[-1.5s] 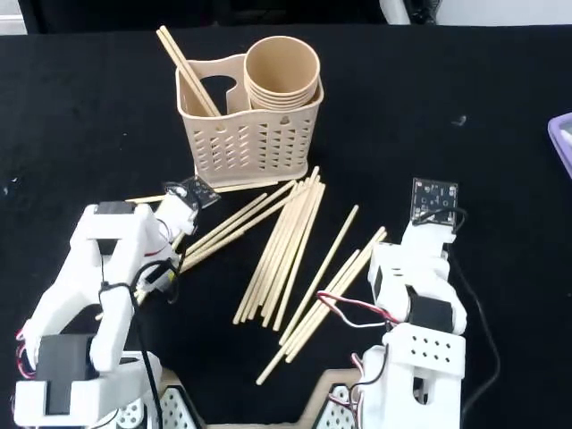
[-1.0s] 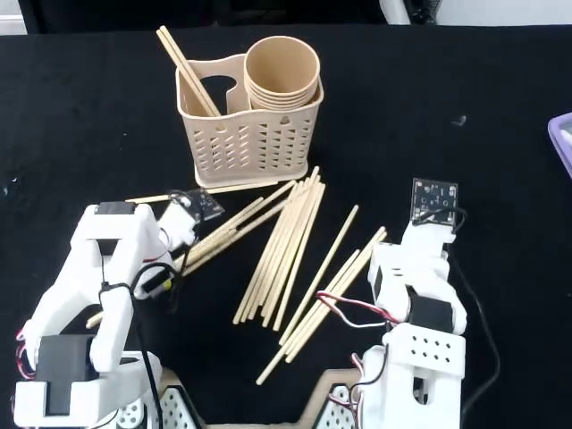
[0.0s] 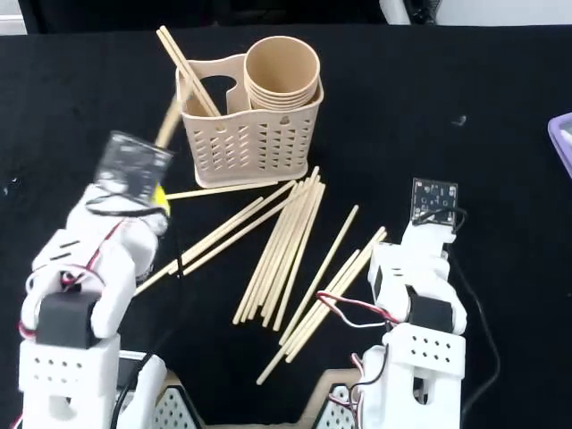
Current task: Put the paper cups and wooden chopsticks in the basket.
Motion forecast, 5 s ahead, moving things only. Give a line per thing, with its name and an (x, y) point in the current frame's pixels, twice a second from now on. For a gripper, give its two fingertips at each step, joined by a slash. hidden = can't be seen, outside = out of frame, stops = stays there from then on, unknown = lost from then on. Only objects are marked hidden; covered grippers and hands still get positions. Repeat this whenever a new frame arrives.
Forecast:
wooden chopstick: (155, 161) (171, 109) (187, 57) (209, 62) (232, 80) (240, 84) stops
wooden chopstick: (151, 159) (167, 108) (184, 58) (209, 56) (236, 68) (242, 80) stops
left gripper: (148, 181)/(158, 183) (163, 116)/(175, 116) (178, 51)/(191, 49) (178, 52)/(202, 49) (173, 69)/(210, 66) (109, 143)/(135, 143) (125, 266)/(149, 277) (124, 266)/(148, 282) (129, 263)/(152, 279) (134, 260)/(155, 277) (137, 256)/(156, 273)

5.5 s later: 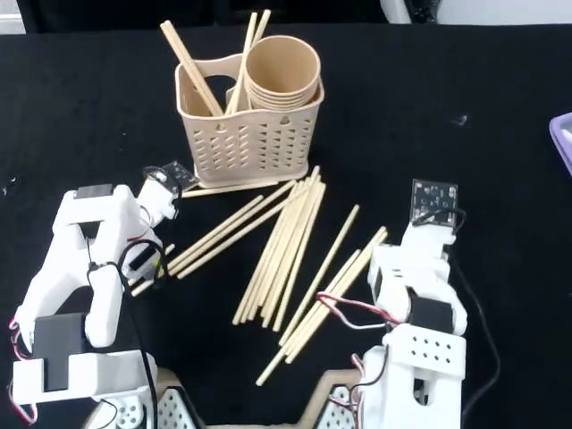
wooden chopstick: (118, 291) (122, 279) (141, 266) (162, 265) (166, 263) (166, 263) (166, 261) (165, 258) (164, 254) (162, 205) (135, 103)
wooden chopstick: (198, 246) (198, 246) (198, 246) (198, 246) (198, 246) (198, 246) (197, 244) (196, 240) (195, 236) (189, 181) (132, 63)
left gripper: (141, 264)/(160, 275) (144, 252)/(160, 262) (157, 243)/(170, 251) (170, 248)/(188, 262) (162, 258)/(188, 280) (147, 267)/(169, 287) (142, 269)/(159, 283) (144, 266)/(158, 277) (147, 264)/(156, 272) (145, 221)/(152, 227) (130, 123)/(144, 123)

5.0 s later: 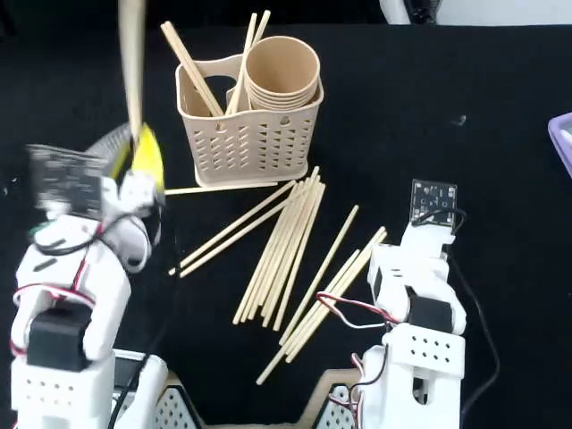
stack of paper cups: (281, 86) (281, 86) (281, 86) (280, 85) (280, 83) (281, 86) (282, 87) (282, 87) (283, 87) (288, 93) (291, 94)
wooden chopstick: (242, 80) (242, 80) (242, 80) (242, 81) (242, 83) (243, 87) (243, 88) (243, 88) (244, 88) (248, 93) (252, 92)
wooden chopstick: (135, 103) (187, 60) (203, 68) (204, 85) (198, 100) (197, 101) (198, 100) (198, 100) (198, 100) (204, 109) (209, 107)
wooden chopstick: (132, 63) (174, 40) (199, 56) (217, 71) (236, 78) (241, 82) (241, 83) (241, 83) (242, 83) (246, 89) (251, 87)
left gripper: (130, 123)/(144, 123) (174, 46)/(189, 43) (198, 67)/(211, 63) (201, 84)/(219, 80) (193, 87)/(218, 83) (160, 183)/(186, 184) (132, 216)/(159, 224) (132, 197)/(153, 213) (135, 184)/(152, 200) (137, 190)/(148, 203) (131, 194)/(138, 204)

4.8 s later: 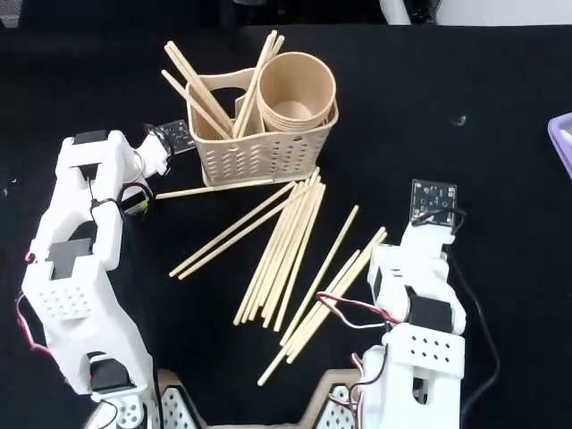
beige plastic basket: (260, 130) (254, 113) (249, 99) (249, 97) (249, 96) (248, 95) (248, 95) (248, 95) (248, 95) (250, 94) (256, 93)
stack of paper cups: (294, 101) (286, 83) (280, 69) (279, 68) (279, 67) (279, 66) (279, 66) (279, 66) (279, 66) (280, 66) (286, 66)
wooden chopstick: (209, 106) (207, 76) (206, 50) (207, 48) (208, 45) (209, 44) (209, 44) (209, 44) (209, 44) (211, 43) (219, 41)
wooden chopstick: (214, 103) (212, 73) (211, 49) (212, 46) (214, 44) (214, 42) (214, 42) (214, 42) (214, 42) (216, 42) (223, 39)
wooden chopstick: (247, 99) (246, 74) (245, 53) (245, 52) (245, 50) (245, 49) (245, 49) (245, 49) (245, 49) (246, 49) (253, 46)
wooden chopstick: (253, 100) (249, 79) (247, 62) (247, 61) (248, 60) (248, 59) (248, 59) (248, 59) (248, 59) (250, 59) (256, 57)
wooden chopstick: (211, 121) (205, 87) (200, 60) (201, 57) (202, 54) (202, 52) (202, 52) (202, 52) (202, 52) (203, 51) (211, 49)
wooden chopstick: (251, 97) (250, 72) (249, 52) (249, 50) (249, 48) (249, 47) (249, 47) (249, 47) (249, 47) (251, 47) (258, 44)
wooden chopstick: (198, 190) (178, 182) (167, 179) (195, 193) (224, 206) (240, 214) stops
left gripper: (137, 196)/(144, 206) (123, 190)/(130, 200) (118, 190)/(124, 199) (144, 209)/(150, 218) (169, 228)/(176, 237) (174, 218)/(182, 226) (147, 165)/(158, 169) (120, 112)/(134, 113) (129, 69)/(142, 68) (142, 43)/(154, 41) (159, 55)/(170, 53)
right gripper: (393, 259)/(404, 261) (393, 259)/(404, 261) (393, 259)/(404, 261) (393, 259)/(404, 261) (393, 259)/(404, 261) (393, 245)/(403, 247) (391, 210)/(401, 211) (390, 175)/(399, 175) (370, 119)/(379, 118) (352, 82)/(361, 81) (339, 85)/(348, 84)

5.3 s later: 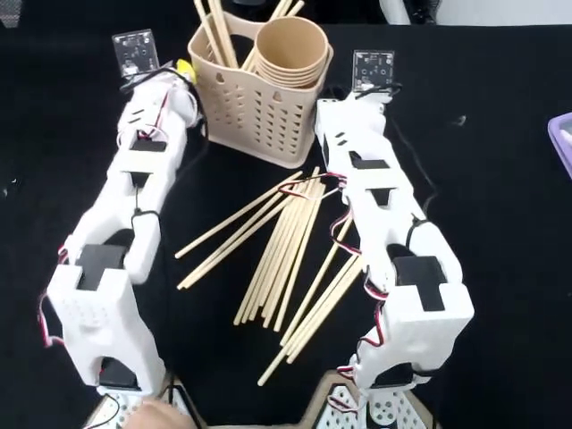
beige plastic basket: (259, 92) (260, 91) (260, 91) (260, 91) (259, 93) (260, 96) stops
stack of paper cups: (290, 65) (289, 65) (289, 65) (288, 66) (286, 68) (288, 71) (287, 75) (286, 78) (287, 75) (290, 67) (289, 70)
wooden chopstick: (223, 39) (227, 37) (227, 37) (226, 37) (224, 41) (222, 49) (218, 61) (216, 71) (216, 67) (215, 55) (214, 61)
wooden chopstick: (228, 38) (231, 35) (231, 35) (231, 35) (228, 39) (226, 47) (223, 59) (220, 69) (221, 65) (220, 52) (219, 58)
wooden chopstick: (257, 45) (258, 43) (258, 43) (258, 43) (255, 46) (254, 54) (250, 63) (248, 70) (250, 66) (251, 56) (249, 62)
wooden chopstick: (260, 55) (261, 55) (261, 55) (260, 55) (258, 57) (258, 63) (255, 70) (253, 75) (255, 71) (256, 63) (255, 68)
wooden chopstick: (215, 47) (219, 45) (219, 45) (219, 45) (217, 49) (215, 58) (213, 73) (211, 84) (212, 80) (211, 67) (210, 74)
wooden chopstick: (262, 43) (263, 42) (263, 42) (262, 42) (260, 45) (258, 52) (254, 61) (252, 68) (253, 64) (254, 54) (253, 60)
left gripper: (169, 62)/(181, 60) (145, 48)/(157, 46) (163, 38)/(189, 33) (188, 36)/(215, 32) (185, 45)/(207, 41) (194, 58)/(209, 56) (192, 72)/(206, 70) (192, 82)/(207, 81) (193, 78)/(217, 76) (193, 64)/(212, 62) (193, 71)/(206, 70)
right gripper: (331, 87)/(340, 86) (334, 87)/(343, 86) (336, 104)/(345, 103) (336, 120)/(345, 119) stops

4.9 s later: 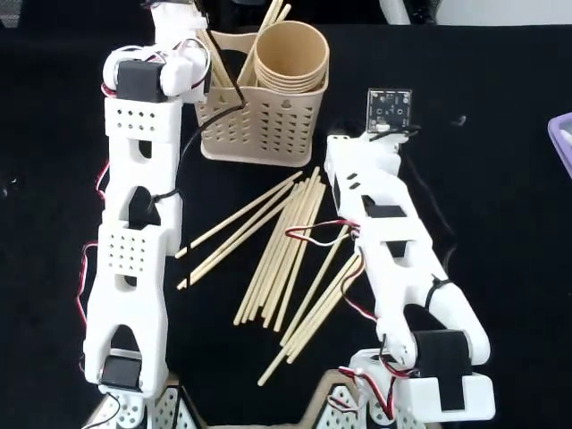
beige plastic basket: (258, 98) (258, 104) (258, 109) stops
stack of paper cups: (290, 69) (289, 75) (289, 81) (289, 82) (289, 80) stops
wooden chopstick: (214, 59) (213, 69) (212, 80) (211, 82) (210, 79) stops
wooden chopstick: (219, 56) (218, 67) (217, 77) (216, 79) (214, 76) stops
wooden chopstick: (249, 60) (248, 69) (247, 78) (247, 80) (247, 77) stops
wooden chopstick: (255, 67) (254, 74) (253, 81) (253, 82) (253, 80) stops
wooden chopstick: (210, 72) (210, 82) (209, 92) (209, 93) (209, 90) stops
wooden chopstick: (253, 58) (252, 67) (251, 76) (251, 78) (251, 75) stops
left gripper: (193, 69)/(206, 68) (191, 78)/(204, 77) (189, 87)/(201, 87) (188, 84)/(206, 82) (189, 71)/(215, 69) (186, 57)/(218, 54) (162, 54)/(196, 51) (144, 132)/(176, 131) (164, 239)/(191, 242) (180, 260)/(206, 268) (192, 262)/(217, 270)
right gripper: (341, 121)/(349, 120) (341, 121)/(349, 120) (341, 121)/(349, 120) (341, 121)/(349, 120) (341, 122)/(349, 121) (341, 122)/(349, 122) (344, 121)/(352, 120) (355, 127)/(364, 126) (354, 176)/(363, 174) (354, 206)/(363, 205) (352, 209)/(361, 207)

